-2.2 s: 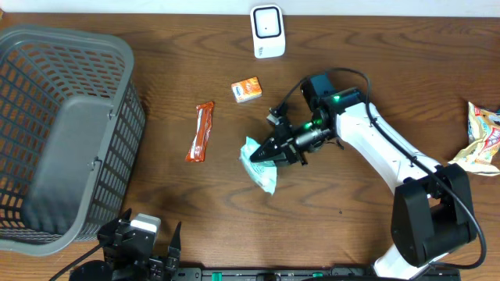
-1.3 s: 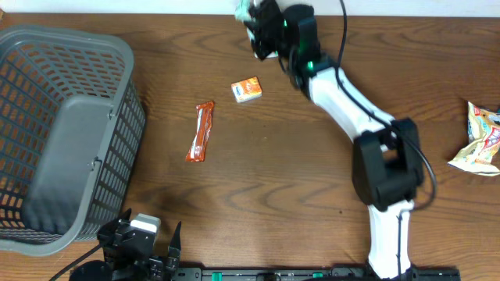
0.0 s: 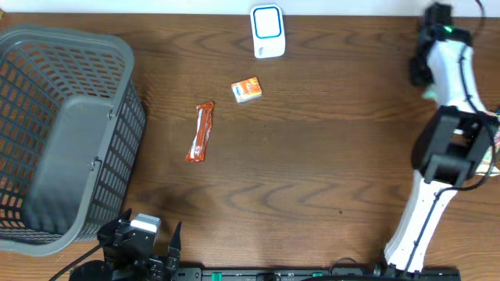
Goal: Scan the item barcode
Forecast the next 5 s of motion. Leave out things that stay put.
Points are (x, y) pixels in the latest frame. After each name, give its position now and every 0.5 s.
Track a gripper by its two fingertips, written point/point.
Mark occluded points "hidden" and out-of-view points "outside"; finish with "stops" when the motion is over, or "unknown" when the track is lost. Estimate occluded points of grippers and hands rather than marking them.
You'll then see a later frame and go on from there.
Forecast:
light teal packet: (437, 91) (451, 111) stops
small orange pack: (246, 90) (246, 90) (246, 90) (245, 90) (239, 92) (235, 112) (228, 136) (218, 169) (249, 204) (258, 156) hidden
robot's right gripper: (435, 78)/(435, 78) (430, 70)/(469, 79) (280, 61)/(309, 64) (245, 81)/(264, 95) (247, 91)/(247, 91) (252, 112)/(252, 112) (229, 126)/(229, 126) (213, 151)/(213, 151) (255, 210)/(255, 210) (259, 149)/(259, 149) (280, 53)/(280, 53)

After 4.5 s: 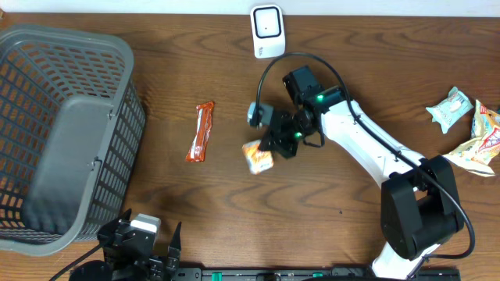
small orange pack: (258, 156) hidden (272, 12) (278, 22) hidden hidden (484, 85) stops
red snack bar: (201, 132) (201, 132) (201, 132) (201, 132) (201, 132) (201, 132) (201, 132) (201, 132) (201, 132) (199, 138) (241, 128)
robot's right gripper: (259, 149)/(259, 149) (280, 53)/(280, 53) (268, 6)/(268, 6) (274, 22)/(274, 22) (404, 40)/(404, 40) (490, 83)/outside (437, 29)/(479, 42) (232, 76)/(260, 81) (197, 108)/(224, 108) (205, 137)/(205, 137) (246, 119)/(246, 119)

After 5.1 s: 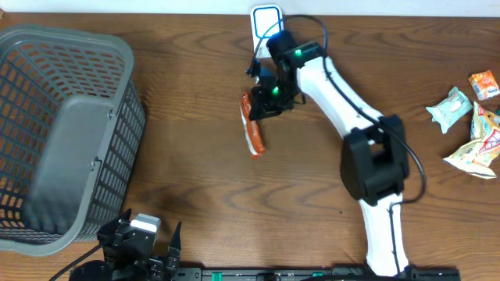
red snack bar: (252, 125) (260, 148) (262, 152) hidden (261, 162) (252, 165) (249, 162) (252, 166) (255, 147) (247, 86) (238, 20)
robot's right gripper: (253, 118)/(253, 118) (262, 125)/(273, 122) (237, 152)/(257, 135) (268, 151)/(268, 151) (249, 167)/(249, 167) (244, 165)/(244, 165) (241, 162)/(241, 162) (242, 162)/(243, 164) (245, 144)/(245, 144) (250, 90)/(250, 90) (253, 15)/(253, 15)

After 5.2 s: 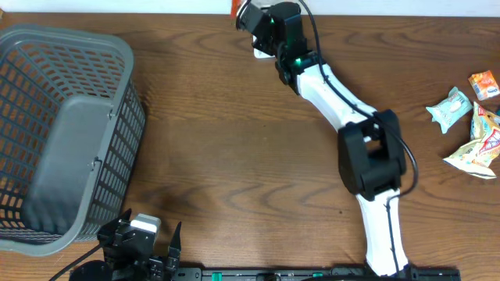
red snack bar: (240, 11) (250, 14) hidden (466, 98) stops
robot's right gripper: (260, 15)/(260, 15) (258, 16)/(258, 16) (388, 17)/(388, 17) (450, 80)/(484, 83) outside (433, 130)/outside (402, 273)/(472, 259) outside (394, 198)/(455, 184) (368, 153)/(416, 148) (358, 160)/(400, 157)

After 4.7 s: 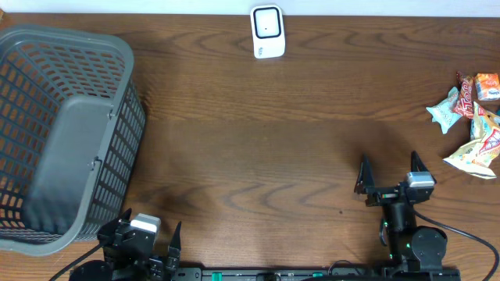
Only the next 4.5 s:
robot's left gripper: (133, 210)/(178, 223) (133, 210)/(178, 223) (133, 210)/(178, 223) (147, 192)/(190, 210) (151, 157)/(193, 173) (133, 158)/(176, 161) (129, 160)/(172, 160) stops

